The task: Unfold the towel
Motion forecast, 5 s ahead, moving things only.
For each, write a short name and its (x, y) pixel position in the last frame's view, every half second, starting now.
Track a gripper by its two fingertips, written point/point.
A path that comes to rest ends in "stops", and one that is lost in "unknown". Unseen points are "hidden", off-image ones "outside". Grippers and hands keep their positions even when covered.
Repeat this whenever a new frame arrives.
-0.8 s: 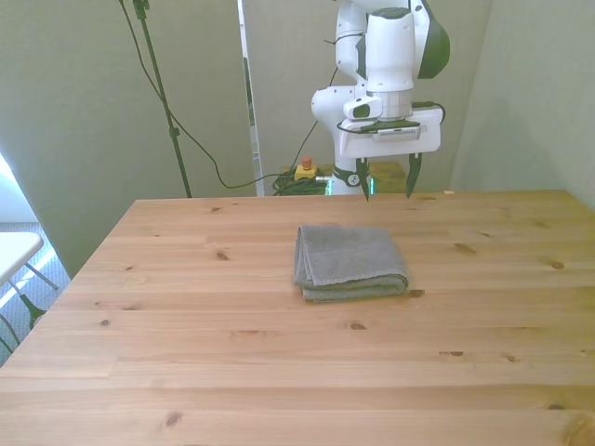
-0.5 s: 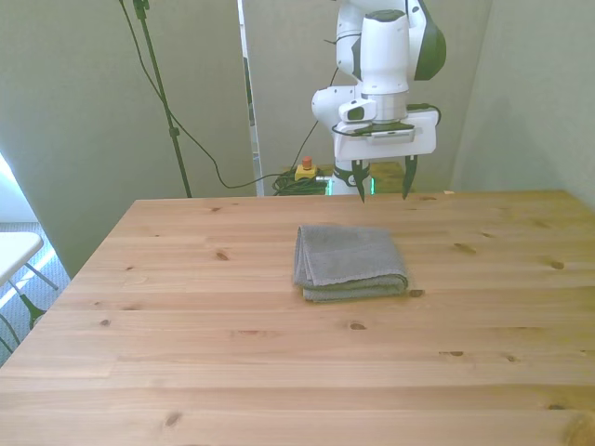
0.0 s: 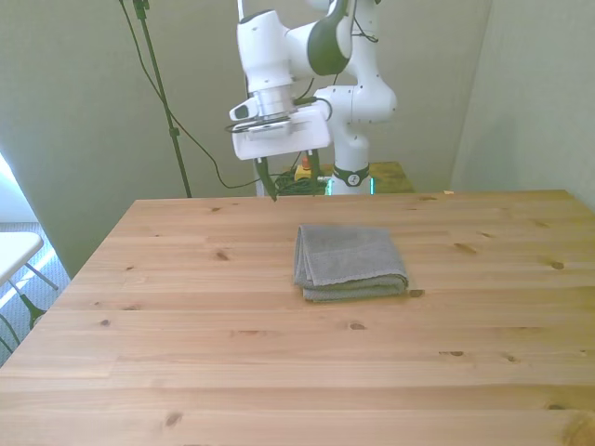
gray towel: (350, 263) (350, 263) (350, 263) (350, 263) (351, 263) (352, 261) (362, 258) (378, 254) (391, 250) (396, 253) (399, 257)
gripper: (278, 197)/(314, 193) (276, 236)/(310, 223) (296, 238)/(329, 220) (298, 243)/(330, 226) (305, 240)/(321, 232) (319, 228)/(321, 227) (368, 205)/(368, 205) (403, 194)/(403, 194) (426, 187)/(426, 187) (449, 192)/(449, 192) (466, 200)/(466, 200)

